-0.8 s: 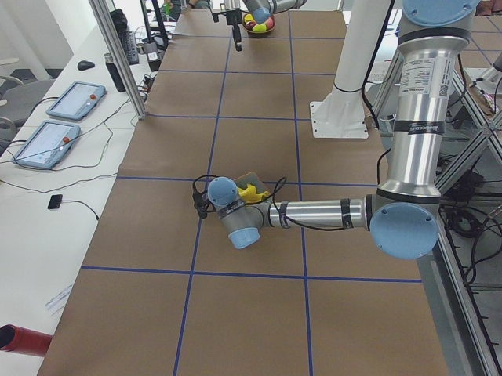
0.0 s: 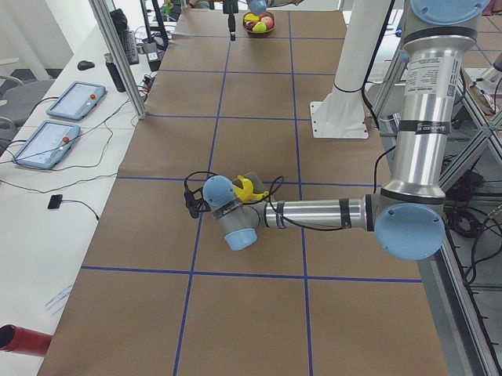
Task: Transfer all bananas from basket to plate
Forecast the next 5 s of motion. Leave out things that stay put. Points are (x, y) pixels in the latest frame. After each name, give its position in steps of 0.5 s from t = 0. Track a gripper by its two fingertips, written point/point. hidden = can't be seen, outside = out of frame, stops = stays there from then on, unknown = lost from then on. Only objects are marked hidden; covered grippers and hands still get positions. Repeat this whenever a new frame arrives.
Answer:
robot's left gripper: (222, 210)/(214, 187) (197, 222)/(192, 197) (174, 244)/(180, 219) (170, 242)/(180, 218) (183, 230)/(193, 206) (190, 233)/(200, 209) (193, 237)/(203, 213) stops
robot's right gripper: (233, 40)/(233, 39) (222, 26)/(224, 24) (221, 22)/(224, 18) (225, 22)/(227, 16) (232, 15)/(232, 8) (236, 11)/(236, 5) stops

